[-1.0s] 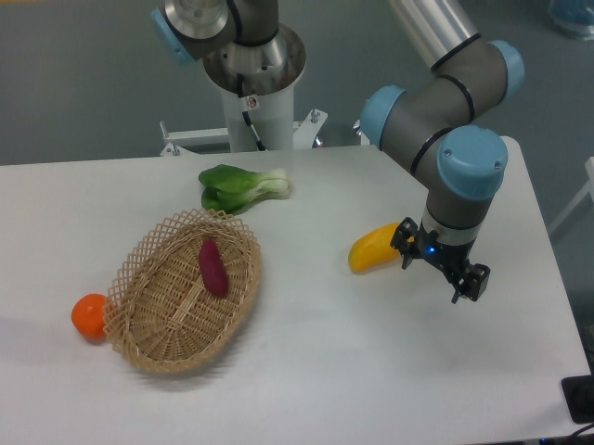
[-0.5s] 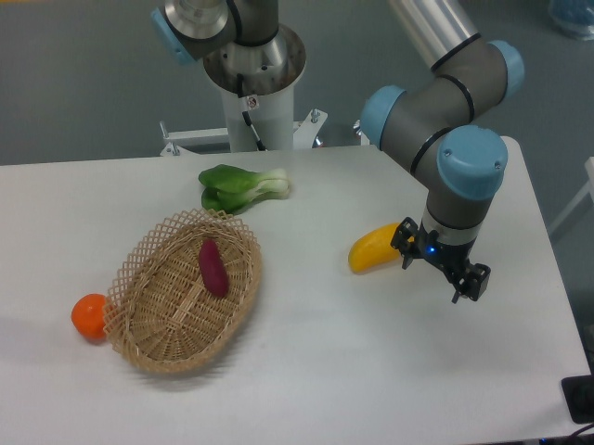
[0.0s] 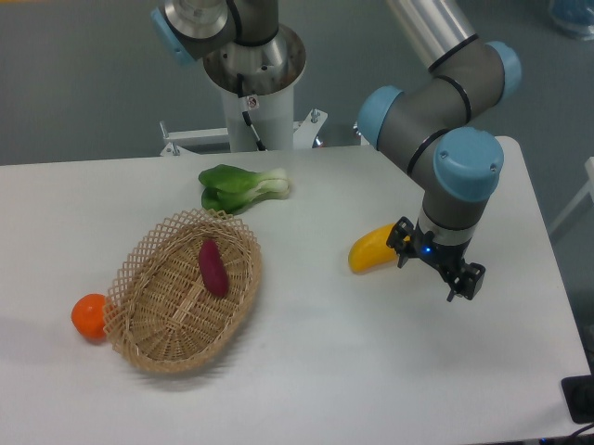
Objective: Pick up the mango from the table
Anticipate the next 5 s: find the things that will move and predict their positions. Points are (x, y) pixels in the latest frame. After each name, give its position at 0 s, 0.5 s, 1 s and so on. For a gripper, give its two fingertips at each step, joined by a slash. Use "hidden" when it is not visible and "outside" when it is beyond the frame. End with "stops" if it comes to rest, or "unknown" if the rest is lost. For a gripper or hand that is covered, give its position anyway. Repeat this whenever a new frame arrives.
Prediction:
gripper: (451, 296)/(405, 266) (436, 288)/(393, 258) (408, 273)/(370, 242) (396, 265)/(363, 230) (397, 263)/(367, 227) (390, 260)/(360, 225) (389, 258)/(360, 224) (389, 258)/(359, 224) (390, 257)/(360, 224) (386, 260)/(356, 227) (385, 263)/(355, 230)

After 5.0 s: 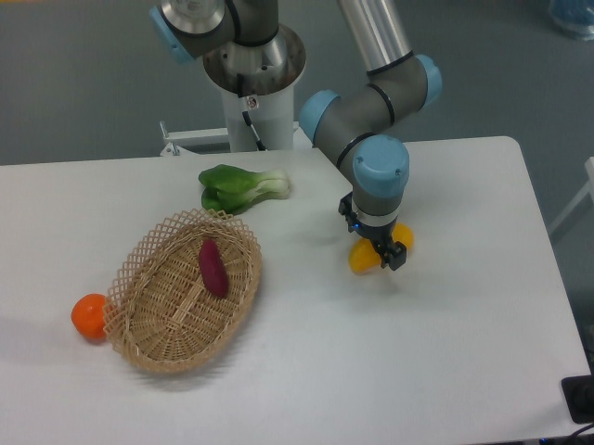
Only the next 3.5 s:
yellow mango: (381, 248) (381, 248) (383, 249) (385, 253) (394, 261) (394, 271) (398, 276) (401, 280)
gripper: (385, 263)/(355, 230) (386, 265)/(356, 234) (385, 261)/(365, 243) (388, 267)/(366, 251) (398, 274)/(374, 257) (398, 283)/(372, 267) (402, 290)/(375, 273) (407, 294)/(379, 276)

